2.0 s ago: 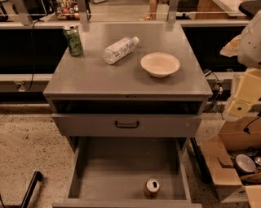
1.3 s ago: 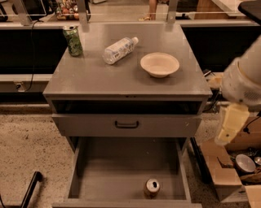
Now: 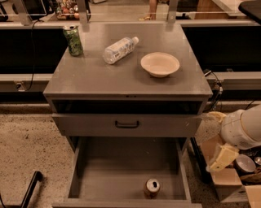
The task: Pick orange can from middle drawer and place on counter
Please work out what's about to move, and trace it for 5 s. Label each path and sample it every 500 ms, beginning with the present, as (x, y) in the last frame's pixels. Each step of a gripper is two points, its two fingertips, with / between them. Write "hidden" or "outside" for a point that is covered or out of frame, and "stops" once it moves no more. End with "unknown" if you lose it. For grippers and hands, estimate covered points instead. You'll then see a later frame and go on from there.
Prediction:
robot gripper with yellow fingers: (207, 115)/(208, 169) (191, 123)/(195, 176) (179, 130)/(184, 181) (174, 135)/(179, 185) (162, 150)/(168, 195) (155, 156)/(160, 197) (152, 162)/(156, 198) (150, 168)/(154, 199) (149, 172)/(152, 199) (148, 177)/(150, 199) (147, 176)/(149, 194)

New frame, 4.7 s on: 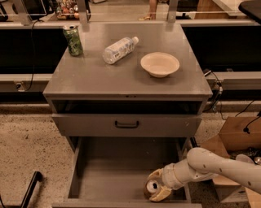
orange can: (152, 189) (152, 184) (153, 174) (151, 159) (144, 142) (134, 120) (121, 105) (116, 105) (97, 103) (71, 96) (54, 84)
robot gripper with yellow fingers: (147, 179)/(150, 199) (147, 174)/(149, 192) (148, 163)/(151, 182) (145, 148)/(150, 168) (136, 131)/(142, 153) (123, 110)/(133, 129) (108, 94)/(122, 113) (104, 93)/(117, 112) (84, 91)/(98, 110) (56, 84)/(71, 101) (38, 72)/(53, 88)

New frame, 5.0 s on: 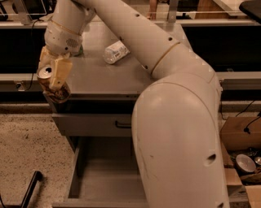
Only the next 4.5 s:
orange can: (54, 84) (65, 79) (77, 74) (81, 72) (81, 63) (83, 60) (84, 63) (84, 65) (86, 68) (86, 68)
robot gripper with yellow fingers: (38, 72)/(53, 88) (53, 65)/(63, 82) (69, 59)/(72, 76) (74, 56)/(76, 73) (74, 48)/(75, 64) (76, 45)/(77, 61) (79, 48)/(79, 63) (78, 47)/(78, 65) (77, 45)/(78, 69) (77, 38)/(79, 65)

